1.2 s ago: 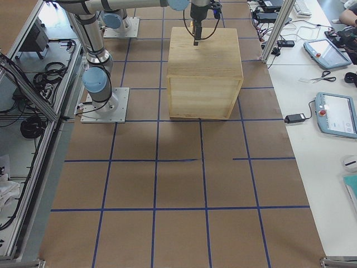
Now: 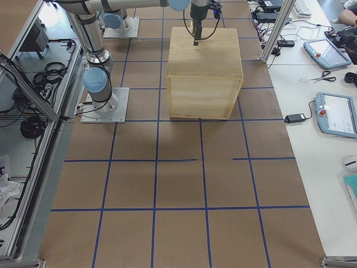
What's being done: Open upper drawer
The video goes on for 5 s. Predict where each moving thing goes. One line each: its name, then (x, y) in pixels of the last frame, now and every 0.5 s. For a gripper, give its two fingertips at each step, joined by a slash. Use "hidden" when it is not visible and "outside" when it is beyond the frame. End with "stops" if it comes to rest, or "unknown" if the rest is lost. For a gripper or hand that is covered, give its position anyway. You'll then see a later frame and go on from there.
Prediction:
right gripper: outside outside (210, 23)/(210, 18) (209, 25)/(209, 21) (207, 30)/(207, 25) (206, 33)/(206, 29) (205, 34)/(205, 30) (204, 34)/(204, 30) (204, 34)/(204, 31) (204, 32)/(204, 29) (204, 28)/(204, 25)

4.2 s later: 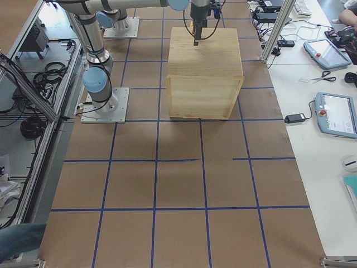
wooden upper drawer: hidden hidden hidden (204, 44) (204, 40) (204, 36) stops
right gripper: (204, 33)/(204, 31) (204, 30)/(204, 27) (204, 27)/(204, 24) (204, 23)/(204, 21) (203, 20)/(203, 17) (203, 17)/(203, 14) (203, 15)/(203, 12) stops

